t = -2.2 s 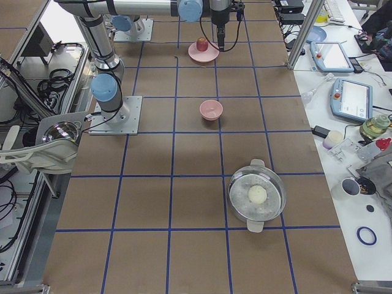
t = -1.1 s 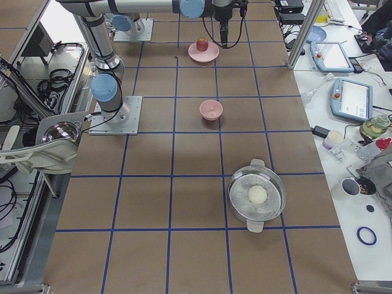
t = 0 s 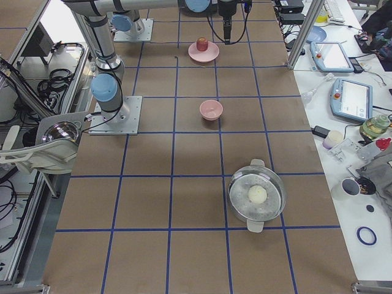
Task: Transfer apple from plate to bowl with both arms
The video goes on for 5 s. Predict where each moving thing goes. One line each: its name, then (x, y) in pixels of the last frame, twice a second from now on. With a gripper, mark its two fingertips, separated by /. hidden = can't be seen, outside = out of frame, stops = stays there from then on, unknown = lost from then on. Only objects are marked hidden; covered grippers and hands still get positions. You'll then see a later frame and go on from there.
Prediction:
robot's left gripper: outside/(210, 0) outside/(210, 0) outside/(210, 0) outside/(210, 0) outside/(209, 3) (210, 0)/(210, 8) (210, 3)/(211, 11) (211, 9)/(211, 17) (209, 22)/(209, 30) (208, 34)/(207, 42) (205, 40)/(205, 48)

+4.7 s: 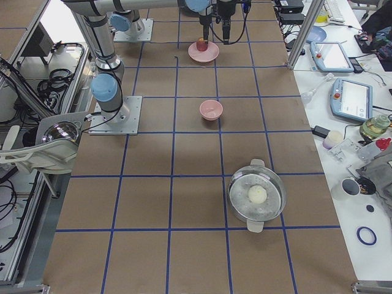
red apple: (202, 44) (202, 44) (202, 45) (201, 44) (200, 44) (209, 35) (220, 24) (221, 26) (221, 28) stops
robot's left gripper: (207, 37)/(207, 45) (204, 41)/(204, 49) (205, 40)/(204, 48) (203, 42)/(202, 49) (203, 41)/(203, 47) (215, 30)/(216, 36) (224, 20)/(226, 26) (225, 24)/(228, 29) (224, 27)/(228, 32) stops

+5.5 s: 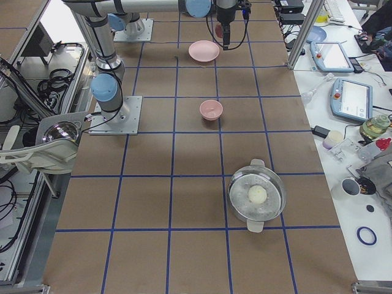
red apple: (221, 30) (221, 30) (222, 30) (221, 29) (221, 29) (221, 29) (221, 28) (221, 28) (219, 32) (216, 38) (212, 46)
small pink bowl: (211, 110) (211, 110) (211, 110) (210, 109) (210, 108) (208, 101) (206, 90) (204, 79) stops
robot's left gripper: (223, 28)/(227, 33) (223, 28)/(227, 34) (223, 29)/(227, 34) (223, 29)/(227, 34) (223, 28)/(226, 33) (224, 26)/(226, 32) (223, 26)/(226, 31) (223, 26)/(226, 31) (223, 26)/(226, 31) (222, 31)/(225, 36) (214, 43)/(217, 49)
robot's right gripper: (224, 38)/(225, 50) (217, 65)/(218, 77) (210, 90)/(211, 103) (205, 99)/(206, 105) (208, 102)/(208, 103) (207, 87)/(207, 87) (202, 73)/(202, 73) (200, 71)/(200, 72) (207, 63)/(211, 71) (211, 58)/(215, 70) (209, 41)/(212, 53)

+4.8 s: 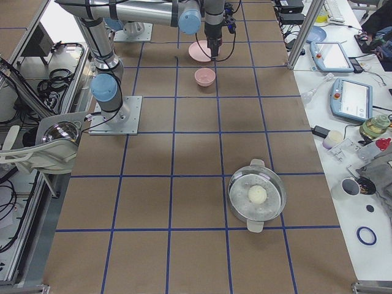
red apple: (214, 42) (210, 52) (206, 63) (205, 69) (205, 72) (205, 74) stops
robot's left gripper: (216, 38)/(220, 44) (212, 51)/(215, 57) (208, 62)/(211, 68) (207, 66)/(210, 73) (208, 69)/(211, 76) (209, 66)/(212, 73) (212, 51)/(215, 58) (216, 28)/(218, 35) outside/(218, 5) outside outside
robot's right gripper: (210, 48)/(213, 60) (210, 36)/(213, 48) (214, 34)/(217, 46) stops

